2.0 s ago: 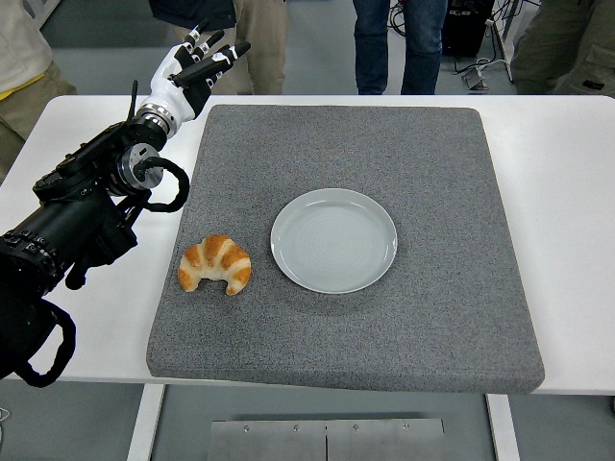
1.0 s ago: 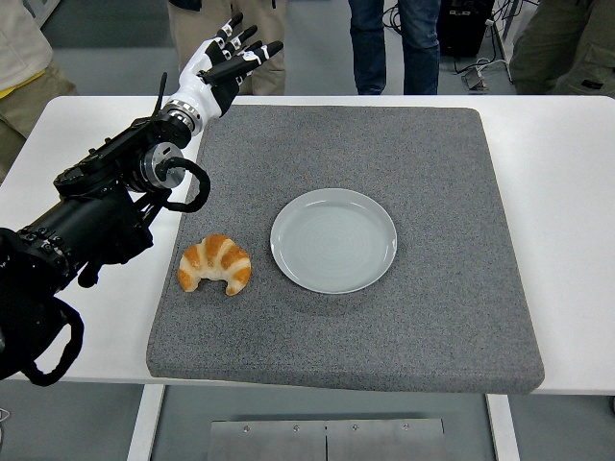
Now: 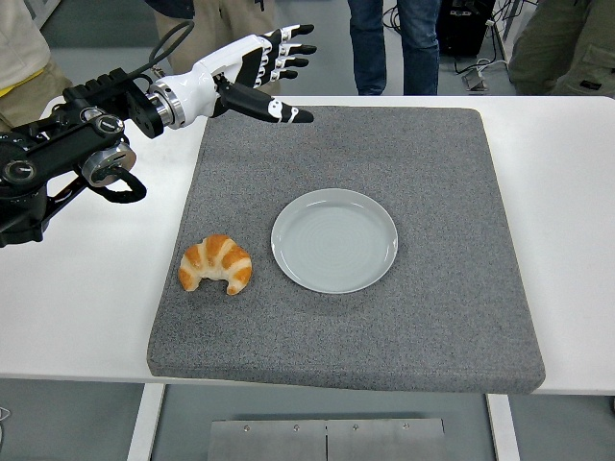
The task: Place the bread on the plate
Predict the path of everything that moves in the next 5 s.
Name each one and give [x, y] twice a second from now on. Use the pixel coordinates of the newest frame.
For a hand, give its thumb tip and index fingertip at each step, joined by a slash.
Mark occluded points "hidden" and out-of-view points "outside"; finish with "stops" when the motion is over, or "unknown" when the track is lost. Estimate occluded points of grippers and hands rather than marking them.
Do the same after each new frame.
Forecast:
white and black robot hand: [312, 118]/[313, 28] [284, 156]/[311, 58] [260, 189]/[303, 97] [235, 223]/[286, 137] [222, 256]/[273, 174] [208, 279]/[260, 202] [209, 282]/[258, 207] [213, 284]/[261, 210] [220, 287]/[266, 215] [227, 283]/[261, 239] [225, 274]/[255, 242]
bystander's hand: outside [47, 83]/[60, 90] [62, 87]/[78, 93] [51, 97]/[69, 103] [51, 96]/[69, 102] [59, 93]/[73, 99] [57, 94]/[73, 100] [51, 96]/[65, 101] [46, 100]/[59, 106] [41, 108]/[53, 110] [47, 100]/[59, 105]

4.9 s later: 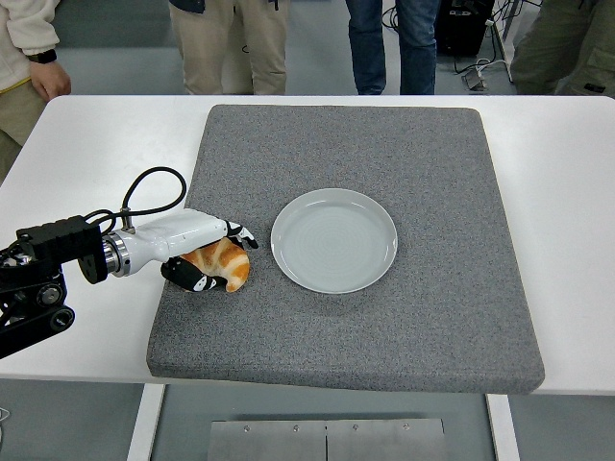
golden croissant: [214, 260] [212, 229] [216, 159] [219, 90] [259, 57] [329, 59] [372, 90] [370, 140] [363, 199] [349, 227] [337, 229]
white and black robot hand: [226, 281]/[257, 247] [223, 248]/[251, 223] [228, 178]/[257, 151] [233, 113]/[266, 83] [274, 81]/[312, 51] [343, 85]/[383, 57] [384, 113]/[423, 89] [380, 161]/[417, 141] [370, 214]/[405, 198] [356, 241]/[386, 226] [345, 242]/[375, 227]

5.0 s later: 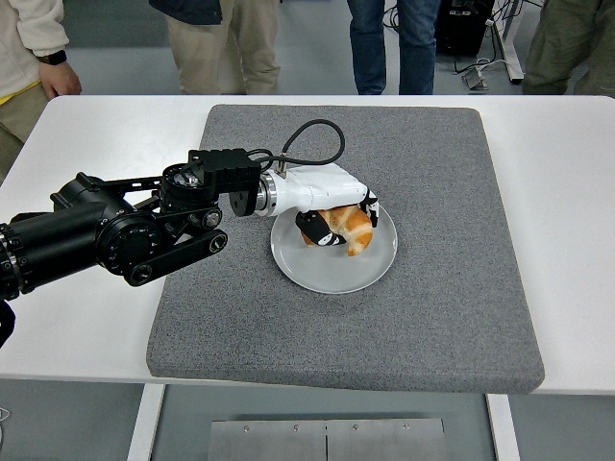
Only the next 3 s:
golden croissant: [337, 228] [336, 243] [342, 238] stops
white and black robot hand: [345, 241]/[375, 226] [344, 255]/[373, 240] [346, 255]/[399, 211] [350, 221]/[416, 153] [370, 129]/[408, 23] [391, 79]/[376, 1] [346, 39]/[307, 0]

